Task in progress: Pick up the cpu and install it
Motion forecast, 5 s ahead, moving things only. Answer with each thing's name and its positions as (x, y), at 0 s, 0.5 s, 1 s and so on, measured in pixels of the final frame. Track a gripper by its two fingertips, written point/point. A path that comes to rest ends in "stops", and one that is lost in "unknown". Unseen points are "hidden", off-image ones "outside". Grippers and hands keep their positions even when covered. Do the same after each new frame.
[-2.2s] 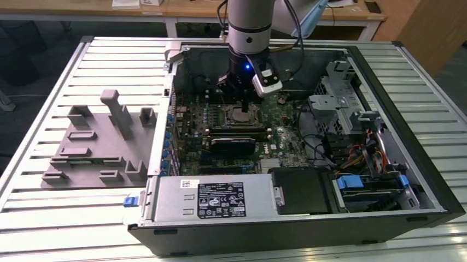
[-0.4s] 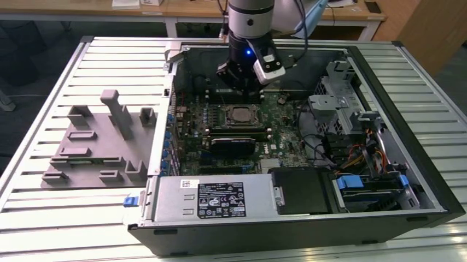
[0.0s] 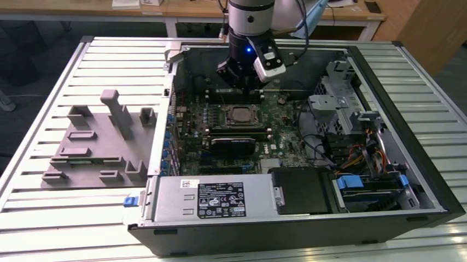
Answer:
gripper: (246, 100)/(246, 100) (246, 100)/(246, 100) (246, 100)/(246, 100) (243, 100)/(243, 100) (236, 100)/(236, 100) (230, 100)/(229, 100) (223, 100)/(223, 100) (217, 100)/(216, 100) (214, 99)/(214, 99) (213, 96)/(213, 96) (213, 91)/(213, 91)

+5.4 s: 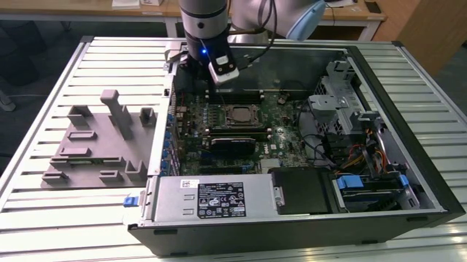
metal CPU socket lever: (221, 97) (221, 97) (221, 97) (222, 96) (225, 97) (229, 98) (233, 99) (236, 99) stops
gripper: (213, 89)/(212, 89) (213, 86)/(212, 86) (213, 87)/(213, 87) (215, 88)/(215, 88) (219, 88)/(219, 88) (225, 88)/(224, 88) (230, 88)/(230, 88) (235, 88)/(235, 88) (235, 88)/(235, 88) stops

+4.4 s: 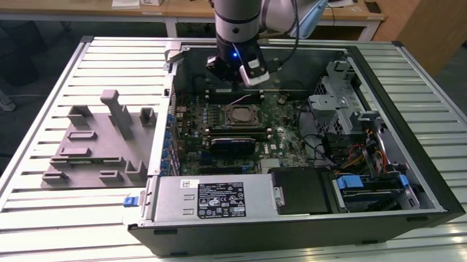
gripper: (236, 89)/(235, 89) (238, 90)/(238, 90) (241, 90)/(241, 90) (243, 92)/(243, 91) (243, 93)/(243, 93) stops

